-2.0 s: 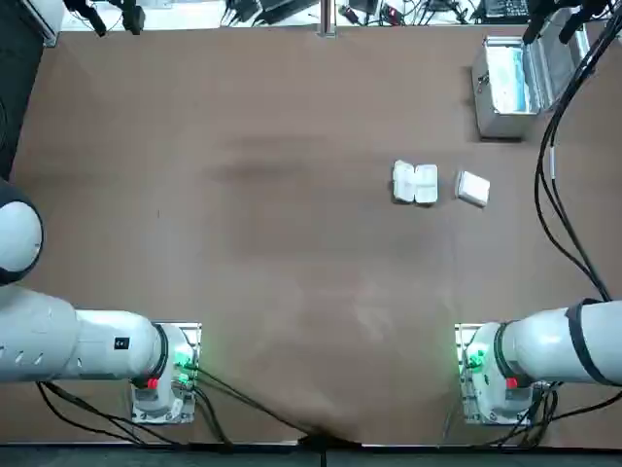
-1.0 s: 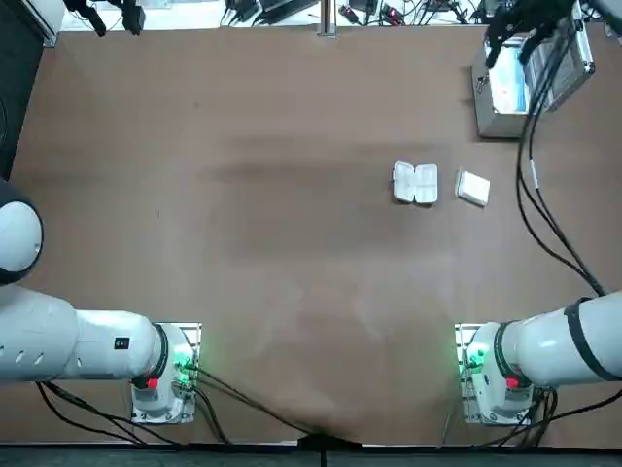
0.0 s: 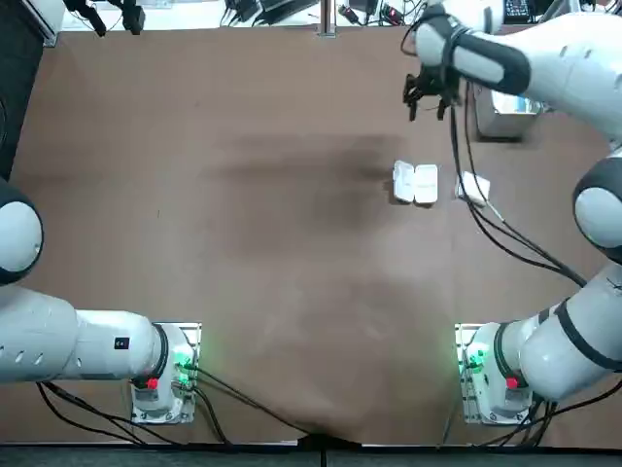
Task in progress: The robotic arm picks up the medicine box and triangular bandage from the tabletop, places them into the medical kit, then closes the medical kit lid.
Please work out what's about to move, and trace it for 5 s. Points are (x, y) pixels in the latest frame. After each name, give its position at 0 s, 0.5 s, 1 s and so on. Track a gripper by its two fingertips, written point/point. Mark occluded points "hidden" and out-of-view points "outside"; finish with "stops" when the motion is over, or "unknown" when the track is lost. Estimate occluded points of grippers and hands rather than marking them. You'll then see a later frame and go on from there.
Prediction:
white hinged medicine box: (415, 183) (415, 183) (415, 183) (415, 183) (419, 179) (432, 157) (449, 128) hidden hidden (518, 85) (523, 90)
right gripper: (412, 120)/(440, 119) (383, 160)/(407, 158) (387, 169)/(406, 166) (390, 178)/(404, 175) (397, 176)/(403, 174) (409, 153)/(414, 151) (432, 118)/(438, 116) (456, 100)/(462, 98) (479, 83)/(485, 81) (497, 82)/(502, 80) (503, 90)/(508, 88)

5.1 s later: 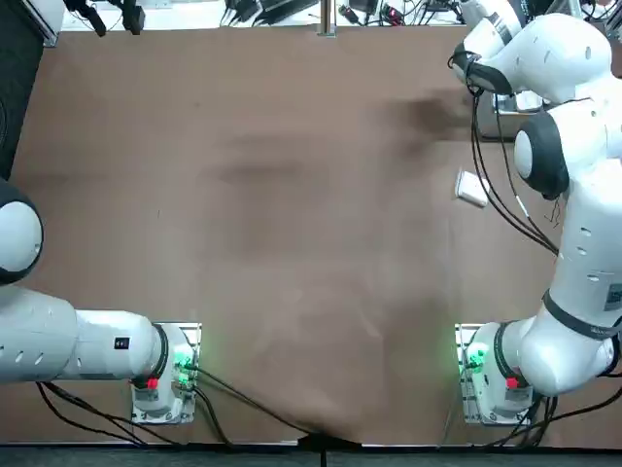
white triangular bandage packet: (472, 188) (472, 188) (472, 188) (472, 188) (472, 188) (472, 188) (472, 188) (472, 188) (473, 188) (473, 189) (468, 172)
right gripper: (503, 91)/(509, 90) (505, 95)/(513, 93) (496, 94)/(519, 91) (490, 84)/(515, 81) (482, 87)/(509, 84) (462, 116)/(487, 113) (443, 145)/(464, 143) (443, 164)/(462, 162) (449, 173)/(463, 171) (456, 176)/(463, 174) (460, 157)/(466, 156)

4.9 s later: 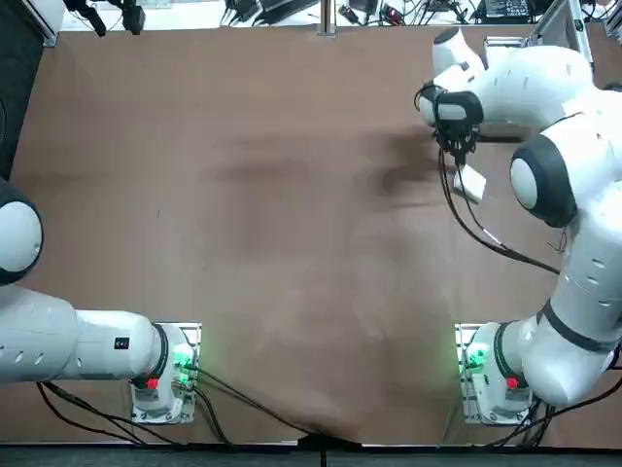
white triangular bandage packet: (470, 183) (457, 118) (498, 63) (514, 52) (520, 57) (520, 57) (520, 57) (517, 59) (512, 62) stops
right gripper: (458, 167)/(464, 166) (469, 103)/(475, 102) (504, 50)/(510, 49) (523, 41)/(528, 40) (526, 47)/(532, 46) (529, 49)/(535, 48) (530, 50)/(537, 49) (525, 51)/(538, 50) (517, 53)/(538, 52) (519, 47)/(543, 46) (540, 29)/(566, 28)

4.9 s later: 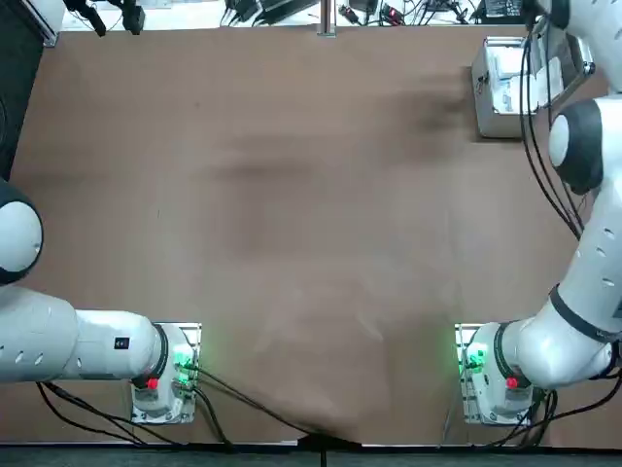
white hinged medicine box: (535, 88) (535, 88) (535, 88) (533, 88) (522, 91) hidden hidden hidden hidden hidden hidden
silver medical kit lid: (560, 54) (560, 54) (559, 53) (552, 53) (528, 58) (518, 68) stops
right gripper: (531, 28)/(557, 27) (586, 32)/(612, 29) (596, 44)/(616, 38) (580, 49)/(599, 38) (547, 40)/(569, 30) (523, 38)/(545, 25) (495, 42)/(518, 26) (479, 41)/(501, 27) (497, 27)/(517, 28) outside outside

